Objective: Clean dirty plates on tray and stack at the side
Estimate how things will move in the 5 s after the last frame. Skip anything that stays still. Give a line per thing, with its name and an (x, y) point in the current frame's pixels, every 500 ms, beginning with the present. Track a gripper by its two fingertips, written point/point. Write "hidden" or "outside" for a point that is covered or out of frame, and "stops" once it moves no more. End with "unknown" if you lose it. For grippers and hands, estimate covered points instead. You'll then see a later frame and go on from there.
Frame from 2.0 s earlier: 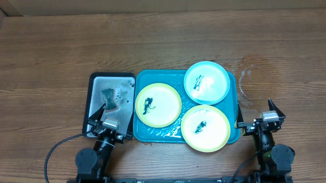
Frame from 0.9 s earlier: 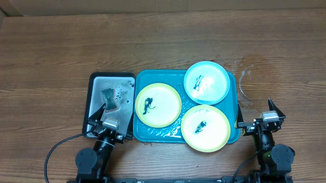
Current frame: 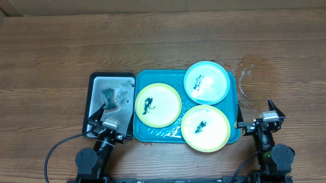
robot's left gripper: (106, 105)/(132, 113) (105, 104)/(132, 112) (108, 107)/(133, 112) (102, 83)/(128, 85) (106, 90)/(132, 89) (109, 94)/(133, 90) (110, 94)/(134, 89) (111, 94)/(134, 90) (119, 93)/(125, 92) (112, 105)/(113, 104) (110, 110)/(115, 108)
robot's right gripper: (237, 104)/(267, 99) (238, 102)/(263, 102) (227, 108)/(249, 102) (216, 99)/(234, 95) (179, 110)/(198, 102) (170, 101)/(190, 95) (171, 100)/(185, 101) (174, 104)/(183, 106) (176, 107)/(179, 107) stops

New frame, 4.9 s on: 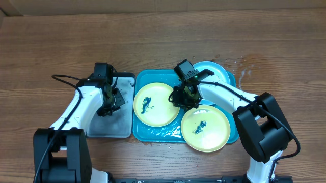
green and pink sponge: hidden hidden (110, 101) (110, 102) (110, 102) (110, 102) (110, 102) (110, 102) (110, 102) (116, 99) (122, 97)
robot's left gripper: (113, 108)/(115, 108) (104, 101)/(111, 97) (103, 106)/(110, 103) (105, 104)/(112, 102) (104, 97)/(111, 94) (105, 99)/(112, 96) (108, 100)/(113, 98) (109, 99)/(114, 97) (111, 100)/(112, 100) (111, 105)/(111, 105) (124, 96)/(124, 96)

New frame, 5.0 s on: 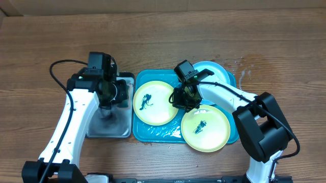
yellow plate: (156, 103) (163, 104) (166, 103) (166, 103) (166, 103) (169, 100) (169, 100) (168, 101) (167, 102) (167, 103) (165, 101)
green and pink sponge: (122, 97) (144, 94) (160, 98) (171, 107) (158, 109) (162, 101) (161, 101) (158, 102) (154, 104) (151, 97) (120, 102)
robot's left gripper: (124, 96)/(124, 96) (143, 93)/(144, 93) (155, 96)/(155, 96) (175, 105)/(175, 105) (158, 109)/(158, 109) (160, 98)/(160, 98) (183, 104)/(183, 104) (170, 103)/(170, 103) (151, 99)/(151, 99) (153, 93)/(154, 93) (116, 95)/(117, 95)
robot's right gripper: (179, 108)/(179, 108) (188, 107)/(189, 107) (190, 107)/(190, 107) (190, 106)/(190, 106) (190, 107)/(190, 107) (191, 106)/(192, 106) (193, 106)/(193, 106) (192, 107)/(192, 107) (191, 107)/(191, 107) (191, 107)/(191, 107) (189, 104)/(190, 104)

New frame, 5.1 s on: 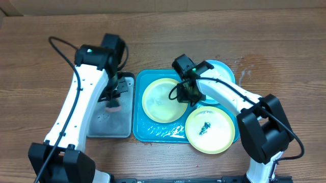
yellow plate: (165, 100) (162, 98) (159, 97) (165, 93) (176, 87) (181, 74) (180, 77) (175, 82) stops
green and pink sponge: (113, 104) (108, 107) (107, 109) (106, 109) (106, 109) (106, 108) stops
robot's left gripper: (111, 97)/(111, 97) (109, 106)/(109, 106) (103, 105)/(103, 105) (104, 105)/(104, 105) (104, 105)/(104, 105) (104, 103)/(105, 103) stops
robot's right gripper: (188, 100)/(188, 100) (193, 80)/(193, 80) (192, 91)/(192, 91) (170, 104)/(170, 104) (197, 92)/(197, 92) (202, 68)/(203, 68) (199, 71)/(199, 71) (191, 80)/(191, 80) (182, 81)/(182, 81) stops

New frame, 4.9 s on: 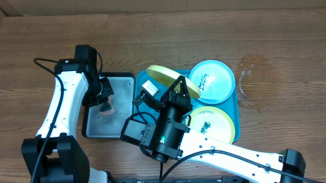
yellow plate: (173, 81) (174, 81) (175, 87) (185, 77) (249, 57) (262, 73) (269, 82) stops
light blue plate: (212, 82) (212, 82) (212, 82) (212, 82) (212, 82) (212, 82) (212, 82) (212, 82) (212, 82) (201, 83) (194, 79)
robot's right gripper: (181, 79)/(181, 79) (186, 77)/(186, 77) (185, 85)/(185, 85) (205, 75)/(205, 75) (286, 73)/(286, 73) (289, 95)/(290, 95) (275, 84)/(281, 91) (237, 68)/(249, 72) (230, 79)/(240, 83) (219, 81)/(222, 81) (210, 83)/(217, 85)

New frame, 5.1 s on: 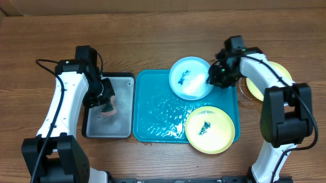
light blue plate: (192, 78) (177, 86) (163, 99) (164, 99) (165, 99) (164, 98) (161, 98) (166, 96) (165, 98) (163, 102) (167, 100)
green and pink sponge: (108, 107) (108, 106) (129, 98) (146, 104) (166, 105) (163, 104) (146, 102) (165, 96) (171, 99) (145, 98) (135, 91)
robot's left gripper: (107, 102)/(107, 102) (107, 101)/(108, 101) (129, 94)/(130, 94) (153, 99)/(153, 99) (171, 102)/(171, 102) (168, 101)/(168, 101) (143, 98)/(143, 98) (173, 91)/(173, 91) (175, 96)/(175, 96) (144, 93)/(144, 93) (143, 83)/(143, 83)
robot's right gripper: (207, 84)/(212, 85) (199, 91)/(199, 91) (186, 98)/(186, 98) (187, 98)/(187, 98) (188, 98)/(188, 98) (188, 100)/(188, 100) stops

